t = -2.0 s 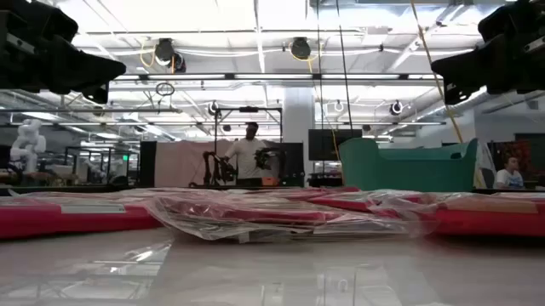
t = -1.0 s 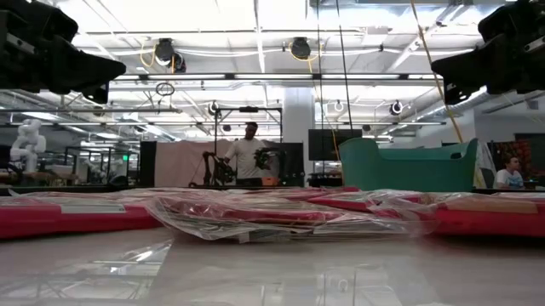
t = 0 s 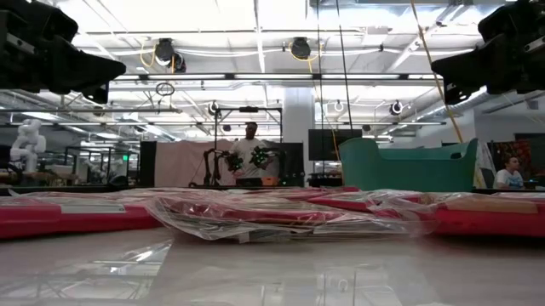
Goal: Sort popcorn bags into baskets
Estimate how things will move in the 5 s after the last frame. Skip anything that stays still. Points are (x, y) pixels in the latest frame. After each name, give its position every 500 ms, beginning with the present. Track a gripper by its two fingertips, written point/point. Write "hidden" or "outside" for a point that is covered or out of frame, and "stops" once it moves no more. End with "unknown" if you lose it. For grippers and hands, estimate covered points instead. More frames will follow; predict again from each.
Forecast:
robot's left gripper: (124, 70)/(122, 69) (124, 70)/(122, 69) (124, 70)/(122, 69) (124, 70)/(122, 69) (124, 70)/(122, 69) (125, 53)/(123, 51) (139, 8)/(138, 5) outside outside (205, 13)/(206, 11) (154, 73)/(156, 72)
robot's right gripper: (436, 78)/(436, 78) (436, 78)/(436, 78) (436, 78)/(436, 78) (436, 78)/(436, 78) (436, 78)/(436, 78) (436, 78)/(436, 78) (436, 78)/(436, 78) (433, 79)/(433, 79) (433, 79)/(433, 79) (423, 70)/(423, 70) (411, 10)/(411, 10)

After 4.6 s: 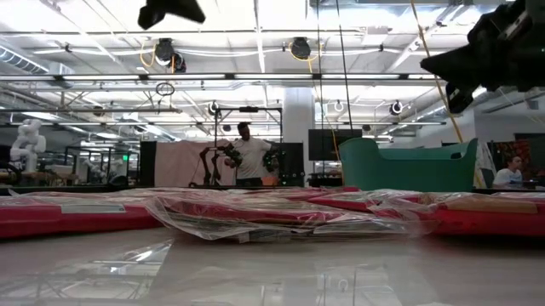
red popcorn bag: (124, 198) (124, 198) (124, 198) (124, 198) (124, 198) (141, 190) (183, 139) (219, 78) (233, 68) (248, 58) (274, 62)
robot's left gripper: (202, 27)/(203, 25) (144, 78)/(147, 76) (97, 100)/(104, 97) (38, 160)/(53, 154) (37, 206)/(44, 202) (69, 205)/(69, 205) (133, 127)/(133, 127) (188, 58)/(188, 58) (224, 41)/(224, 41) (231, 48)/(231, 48) (233, 59)/(233, 59)
robot's right gripper: (424, 61)/(424, 61) (403, 10)/(403, 10) (369, 14)/(369, 14) (373, 7)/(373, 7) outside outside (324, 0)/(324, 0) outside/(319, 7) outside/(322, 21) outside/(309, 23) (285, 51)/(293, 70)

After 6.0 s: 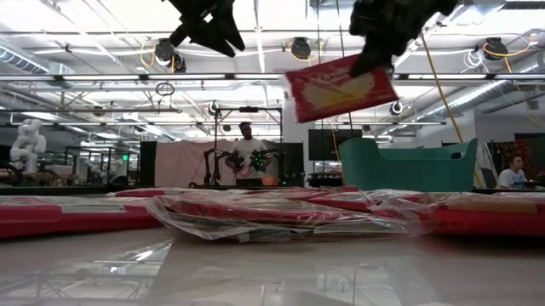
red popcorn bag: (341, 88) (361, 90) (381, 92) (394, 104) (399, 131) (402, 150) (403, 161) hidden hidden hidden hidden
robot's left gripper: (234, 56)/(243, 50) (213, 82)/(222, 78) (191, 108)/(199, 106) (184, 129)/(191, 127) (189, 129)/(196, 126) (198, 125)/(205, 122) (199, 125)/(206, 122) (192, 128)/(199, 125) (185, 130)/(192, 127) stops
robot's right gripper: (354, 74)/(354, 75) (367, 49)/(367, 50) (375, 52)/(375, 52) (401, 98)/(402, 99) (398, 131)/(399, 131) (393, 141)/(395, 142) (407, 146)/(412, 146) (381, 125)/(387, 127) (386, 158)/(392, 159) (410, 188)/(413, 188) (414, 187)/(416, 187)

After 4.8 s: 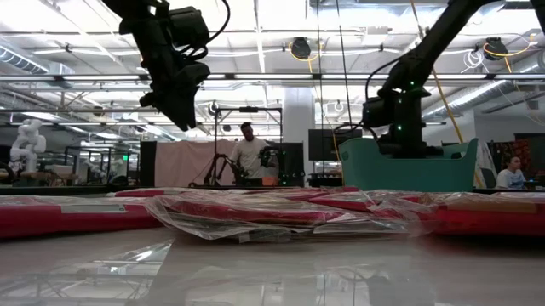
red popcorn bag: (283, 191) (283, 191) (283, 191) (283, 191) (283, 191) (282, 187) (282, 180) (283, 170) (284, 158) (286, 168) (287, 178)
robot's left gripper: (186, 130)/(193, 128) (185, 132)/(192, 129) (186, 154)/(198, 148) (215, 176)/(233, 166) (232, 191)/(241, 190) (236, 194)/(237, 195) (241, 175)/(241, 175) (251, 137)/(251, 137) (260, 123)/(260, 123) (257, 127)/(257, 127) (242, 168)/(237, 168)
robot's right gripper: (412, 189)/(414, 188) (397, 159)/(399, 159) (373, 105)/(375, 106) (361, 91)/(362, 93) (359, 84)/(360, 86) (360, 84)/(361, 87) (359, 84)/(360, 86) (342, 69)/(345, 78) (325, 92)/(330, 106) (323, 126)/(324, 137) (355, 152)/(342, 160)

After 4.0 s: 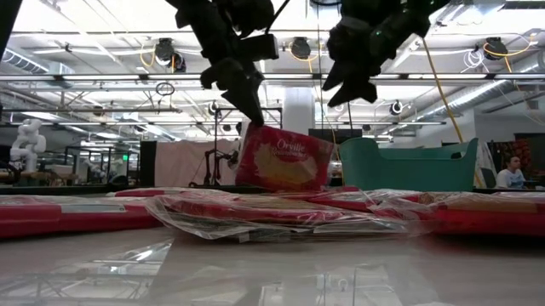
red popcorn bag: (284, 158) (286, 168) (287, 178) (288, 188) (288, 180) (288, 171) (288, 164) (289, 151) (288, 117) (285, 87) (284, 89)
red popcorn bag: (283, 196) (283, 196) (283, 196) (283, 196) (285, 186) (287, 175) (287, 166) (294, 175) (307, 195) stops
robot's left gripper: (260, 123)/(260, 123) (257, 127)/(257, 127) (242, 168)/(237, 168) (234, 185)/(230, 186) (234, 185)/(232, 185) (246, 128)/(246, 126) (263, 141)/(261, 141) (267, 151)/(267, 151) (259, 113)/(259, 113) (253, 86)/(253, 85) (254, 87)/(255, 86)
robot's right gripper: (325, 92)/(330, 106) (323, 126)/(324, 137) (355, 152)/(342, 160) (349, 194)/(330, 182) (328, 198)/(322, 192) (330, 161)/(330, 161) (329, 136)/(329, 136) (328, 124)/(328, 125) (344, 85)/(347, 98) (318, 33)/(321, 48) (304, 62)/(306, 74)

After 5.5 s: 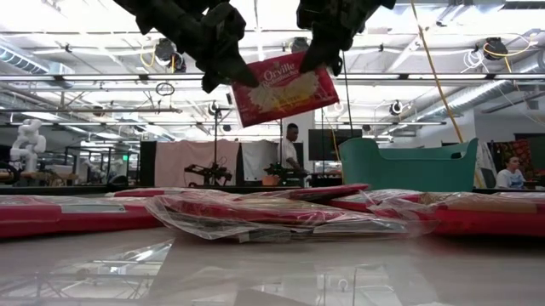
red popcorn bag: (284, 89) (318, 85) (349, 66) (364, 99) (380, 132) (395, 148) (399, 156) hidden hidden hidden hidden
robot's left gripper: (255, 87)/(256, 84) (247, 91)/(255, 80) (240, 97)/(248, 88) (236, 101)/(245, 93) (230, 107)/(240, 99) (230, 107)/(237, 102) (231, 106)/(237, 101) (225, 111)/(232, 106) (152, 153)/(162, 151) (105, 185)/(123, 184) (116, 200)/(127, 201)
robot's right gripper: (304, 71)/(304, 73) (336, 67)/(336, 67) (362, 53)/(363, 53) (380, 86)/(381, 87) (390, 117)/(391, 117) (395, 141)/(395, 142) (405, 147)/(409, 149) (409, 149)/(420, 151) (377, 113)/(387, 118) (357, 98)/(366, 105) (349, 93)/(357, 101)

